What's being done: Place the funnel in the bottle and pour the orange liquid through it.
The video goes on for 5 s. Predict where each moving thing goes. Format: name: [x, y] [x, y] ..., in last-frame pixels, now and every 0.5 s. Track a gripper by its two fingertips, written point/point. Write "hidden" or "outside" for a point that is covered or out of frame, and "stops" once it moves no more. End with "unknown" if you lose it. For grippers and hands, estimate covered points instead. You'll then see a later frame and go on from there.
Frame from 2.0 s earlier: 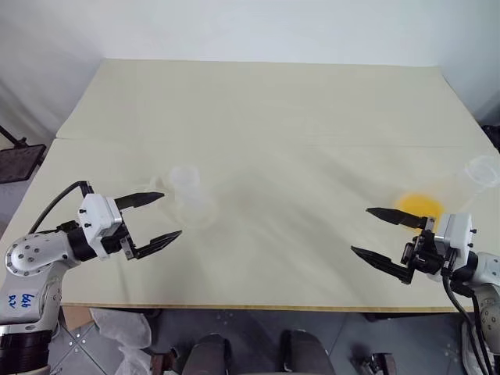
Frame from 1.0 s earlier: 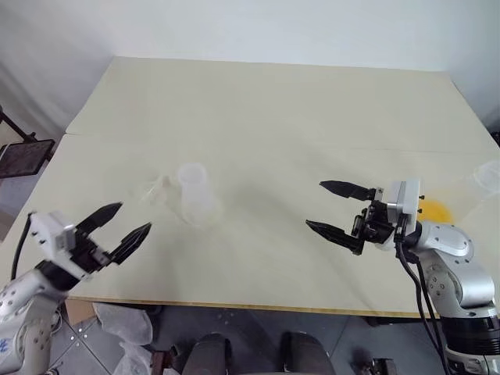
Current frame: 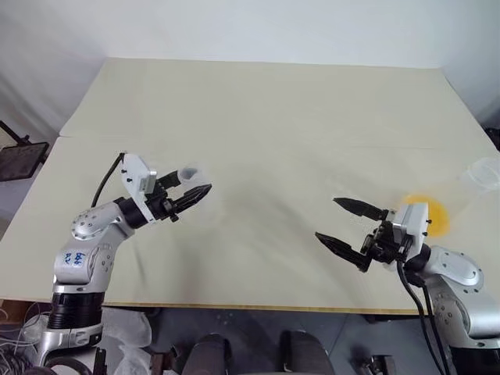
small translucent conical flask: [198, 197] [275, 196] [282, 204] [284, 206] [282, 206] [287, 205] stops
clear funnel: [149, 191] [152, 191] [154, 191] [153, 191] [149, 192] [154, 191] [153, 192] [157, 188] [166, 172] [263, 158] [282, 169]
left gripper: [197, 170]/[212, 185] [284, 167]/[294, 189] [294, 175]/[301, 201] [266, 173]/[278, 205] [195, 180]/[218, 208] [98, 227]/[134, 231] [143, 189]/[173, 193] [150, 186]/[164, 188] [162, 173]/[166, 174] [252, 160]/[253, 165] [270, 167]/[271, 172]
right gripper: [333, 199]/[315, 233] [382, 212]/[353, 241] [387, 214]/[356, 243] [376, 202]/[346, 232] [348, 185]/[325, 219] [321, 184]/[307, 220] [338, 199]/[325, 235] [340, 201]/[325, 237] [346, 202]/[329, 238] [383, 202]/[353, 229] [386, 206]/[352, 231]

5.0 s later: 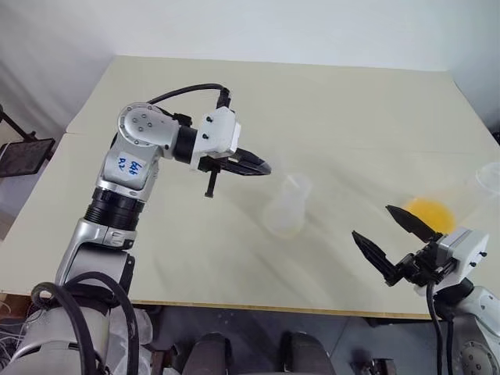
clear funnel: [282, 169] [287, 172] [291, 174] [291, 175] [295, 174] [289, 174] [293, 174] [293, 174] [293, 174] [292, 174] [297, 173]
large clear bottle: [457, 200] [455, 198] [455, 198] [452, 198] [456, 200] [451, 198] [455, 199] [455, 199] [456, 199] [433, 181] [384, 148]
left gripper: [270, 167]/[271, 172] [283, 161]/[280, 182] [296, 150]/[288, 192] [235, 138]/[243, 176] [214, 172]/[227, 205] [223, 174]/[237, 210] [223, 184]/[238, 221] [222, 180]/[237, 216] [222, 175]/[238, 212] [228, 170]/[243, 206] [237, 167]/[252, 201]
right gripper: [386, 206]/[352, 231] [380, 205]/[347, 230] [378, 204]/[345, 229] [402, 199]/[366, 221] [485, 225]/[445, 234] [498, 242]/[466, 245] [497, 201]/[455, 199] [498, 178]/[451, 177] [498, 165]/[460, 166] [470, 147]/[425, 152] [398, 113]/[358, 126]

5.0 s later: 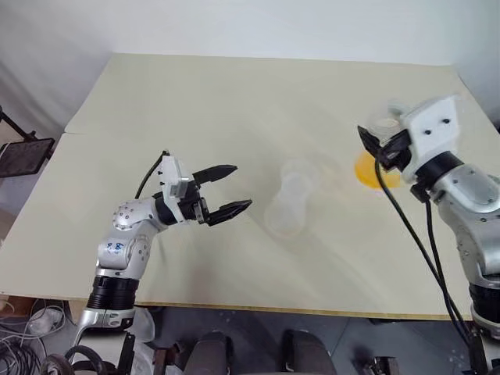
small translucent conical flask: [288, 207] [286, 205] [282, 205] [282, 205] [282, 205] [282, 205] [282, 205] [279, 205] stops
large clear bottle: [384, 148] [353, 133] [357, 129] [355, 120] [355, 116] [357, 110] [360, 102] [361, 99] [361, 96] [359, 94] [358, 91]
left gripper: [237, 167]/[252, 201] [243, 162]/[258, 198] [245, 163]/[260, 199] [247, 163]/[262, 199] [247, 163]/[262, 199] [246, 164]/[261, 200] [245, 163]/[260, 199] [243, 163]/[258, 200] stops
right gripper: [398, 113]/[358, 126] [346, 106]/[322, 134] [328, 106]/[317, 150] [316, 111]/[316, 155] [311, 117]/[316, 157] [309, 115]/[315, 155] [309, 111]/[316, 151] [309, 109]/[316, 150] [308, 108]/[316, 148] [306, 108]/[315, 148] [304, 107]/[313, 147]

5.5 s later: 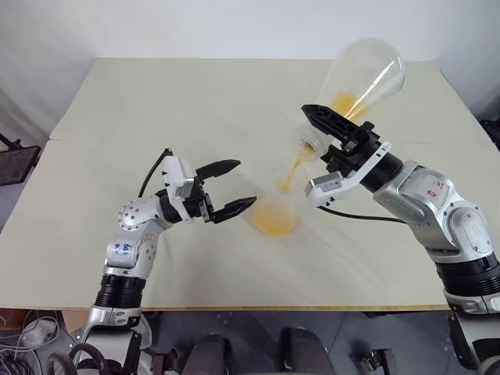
large clear bottle: [356, 89] [356, 88] [356, 87] [357, 85] [357, 80] [358, 76] [354, 83] [351, 92] [398, 137] [446, 181] [455, 192]
right gripper: [302, 106]/[312, 145] [302, 106]/[312, 145] [302, 106]/[312, 145] [302, 105]/[312, 144] [301, 101]/[312, 140] [301, 98]/[312, 138] [300, 102]/[310, 142] [300, 106]/[309, 146] [391, 128]/[377, 150] [482, 149]/[445, 155] [498, 159]/[464, 157]

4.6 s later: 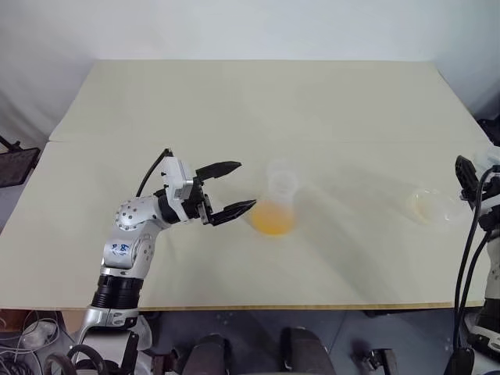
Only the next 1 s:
left gripper: [242, 163]/[257, 201] [240, 159]/[255, 197] [232, 160]/[248, 195]

